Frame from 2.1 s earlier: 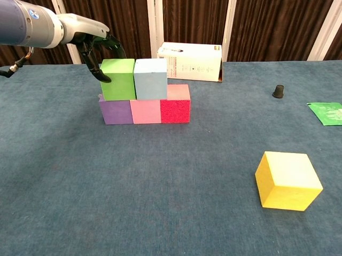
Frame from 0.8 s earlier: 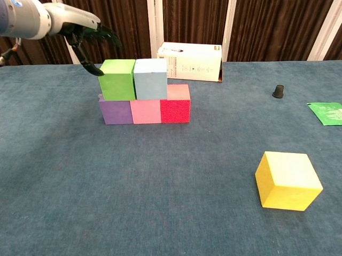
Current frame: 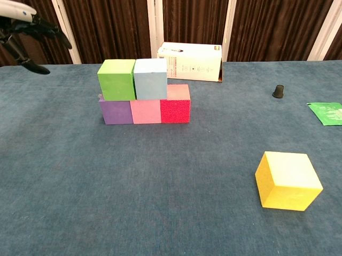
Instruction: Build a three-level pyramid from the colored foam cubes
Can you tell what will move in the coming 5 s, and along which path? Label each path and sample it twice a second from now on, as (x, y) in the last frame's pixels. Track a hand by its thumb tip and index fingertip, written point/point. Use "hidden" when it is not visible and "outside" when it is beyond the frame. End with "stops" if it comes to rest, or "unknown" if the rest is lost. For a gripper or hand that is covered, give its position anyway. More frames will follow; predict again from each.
left robot hand: (49, 72)/(71, 47) (40, 94)/(64, 69) (55, 103)/(79, 73) (70, 106)/(92, 74) (79, 111)/(99, 78) (85, 113)/(103, 79) (84, 112)/(104, 84) (69, 99)/(89, 71) (15, 58)/(36, 20) outside outside

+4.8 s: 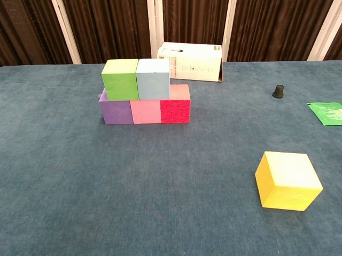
yellow foam cube: (287, 181) (287, 181) (287, 181) (287, 181) (287, 181) (287, 181) (287, 181) (286, 180) (288, 167) (298, 118) (298, 60)
right robot hand: outside (341, 171)/(335, 115) (341, 189)/(302, 129) (333, 198)/(289, 138) (309, 198)/(275, 139) (304, 197)/(275, 147) (299, 196)/(275, 155) (293, 193)/(275, 155) (295, 179)/(278, 140) (306, 128)/(287, 90) (305, 63)/(285, 31)

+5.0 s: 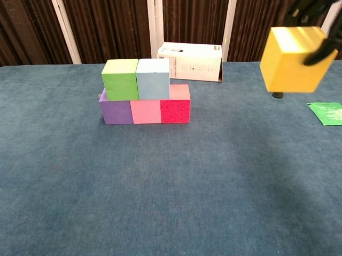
yellow foam cube: (298, 60) (221, 20) (185, 23) (154, 28) (139, 34) (135, 38) (132, 42) (130, 46) stops
right robot hand: (305, 63)/(285, 31) (224, 14)/(217, 0) (187, 20)/(186, 2) (156, 28)/(160, 7) (140, 34)/(146, 13) (136, 38)/(142, 16) (133, 42)/(139, 20) (131, 45)/(138, 24) (131, 47)/(138, 26) (131, 48)/(138, 27) (130, 45)/(136, 25)

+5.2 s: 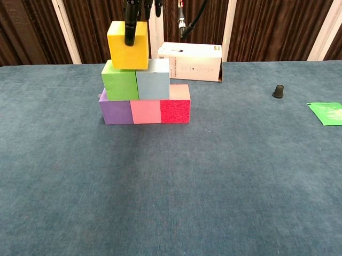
yellow foam cube: (128, 45) (131, 47) (131, 47) (134, 47) (135, 47) (135, 50) (134, 49) stops
right robot hand: (129, 44)/(135, 24) (131, 46)/(137, 26) (133, 46)/(138, 26) (135, 45)/(140, 26) (136, 45)/(140, 26) (134, 46)/(140, 28) (132, 45)/(138, 27) (130, 46)/(136, 26) (129, 41)/(135, 18) (148, 14)/(153, 0) (198, 5)/(200, 0)

